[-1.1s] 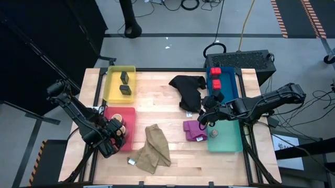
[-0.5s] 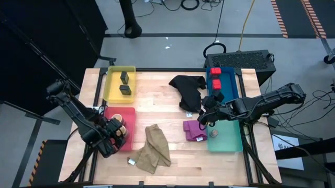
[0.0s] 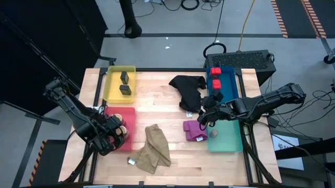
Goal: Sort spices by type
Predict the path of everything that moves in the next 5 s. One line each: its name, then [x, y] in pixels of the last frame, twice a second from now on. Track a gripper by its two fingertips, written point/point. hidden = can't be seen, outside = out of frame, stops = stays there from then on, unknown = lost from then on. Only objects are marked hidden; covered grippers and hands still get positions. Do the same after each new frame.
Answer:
robot's left gripper: [120, 125]/[127, 134] [146, 122]/[148, 136] [162, 100]/[163, 114] [138, 88]/[141, 101] [126, 89]/[130, 100] stops
robot's right gripper: [195, 107]/[200, 100] [185, 114]/[188, 104] [190, 114]/[192, 103] [210, 105]/[212, 95] [216, 104]/[219, 94] [220, 102]/[223, 93] [217, 102]/[220, 93] stops

